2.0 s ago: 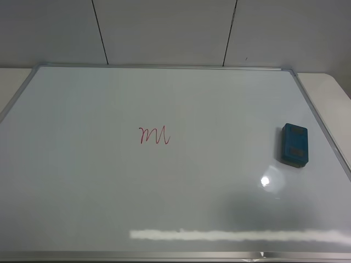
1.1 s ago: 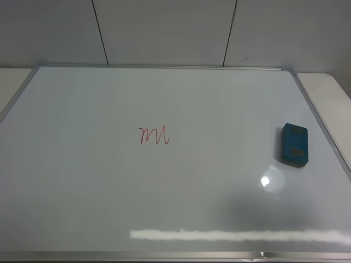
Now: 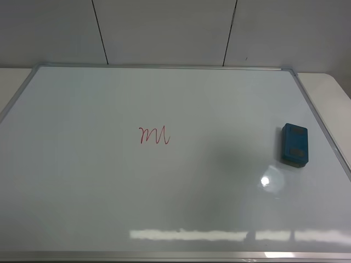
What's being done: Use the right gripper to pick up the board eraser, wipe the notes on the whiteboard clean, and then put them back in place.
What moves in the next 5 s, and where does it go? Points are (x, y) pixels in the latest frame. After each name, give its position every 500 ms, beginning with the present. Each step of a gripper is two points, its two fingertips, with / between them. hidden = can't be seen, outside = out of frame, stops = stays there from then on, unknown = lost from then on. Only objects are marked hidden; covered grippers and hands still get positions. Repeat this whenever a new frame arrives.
black robot gripper: outside outside (321, 108)/(350, 124) (305, 119)/(350, 133) (293, 126)/(344, 140) (283, 130)/(332, 144) (278, 136)/(325, 149) (275, 140)/(321, 151) (278, 140)/(318, 150) (285, 141)/(310, 147) (282, 139)/(308, 143)

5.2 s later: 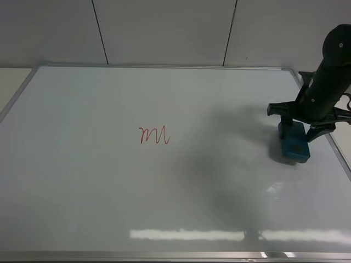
blue board eraser: (294, 142) (271, 127) (247, 117) (222, 108) (204, 115) (186, 122) (170, 127) (163, 130) (157, 136) (139, 149) (138, 149)
black robot gripper: (281, 138)/(307, 141) (259, 127)/(282, 125) (238, 119)/(258, 112) (214, 110)/(232, 101) (196, 118)/(212, 107) (179, 125)/(192, 114) (163, 131)/(176, 119) (156, 135)/(168, 123) (149, 141)/(161, 128) (129, 154)/(142, 140) (129, 156)/(142, 140)

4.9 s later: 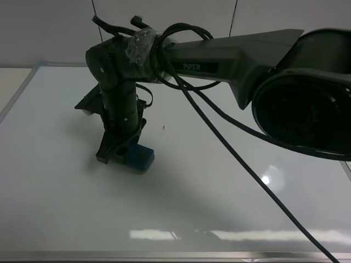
blue board eraser: (132, 155) (159, 133) (176, 122) (178, 122) (170, 125) (159, 128) (144, 135) (129, 141) (132, 114) (146, 71) (207, 63)
black robot gripper: (122, 161)/(135, 145) (151, 138)/(164, 125) (168, 126)/(181, 115) (171, 126)/(184, 115) (162, 129)/(175, 117) (151, 134)/(164, 120) (135, 143)/(148, 126) (120, 152)/(132, 132) (121, 125)/(136, 105) (133, 79)/(154, 63) (193, 70)/(216, 57)

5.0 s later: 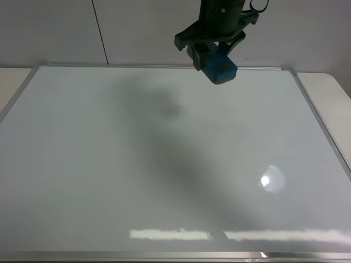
blue board eraser: (212, 62) (254, 95) (263, 110) (272, 124) (281, 139) (281, 141) (280, 143) (279, 144) stops
black robot gripper: (198, 70)/(222, 56) (237, 101)/(264, 90) (247, 113)/(274, 105) (256, 126)/(283, 121) (265, 138)/(293, 136) (265, 141)/(293, 138) (264, 143)/(292, 140) (263, 145)/(291, 141) (259, 145)/(294, 141) (256, 142)/(301, 139) (275, 126)/(319, 126)

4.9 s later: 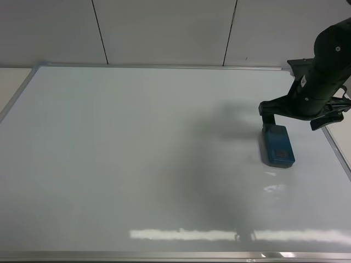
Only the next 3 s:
black robot gripper: (267, 130)/(313, 129) (318, 107)/(350, 107) outside outside outside outside outside

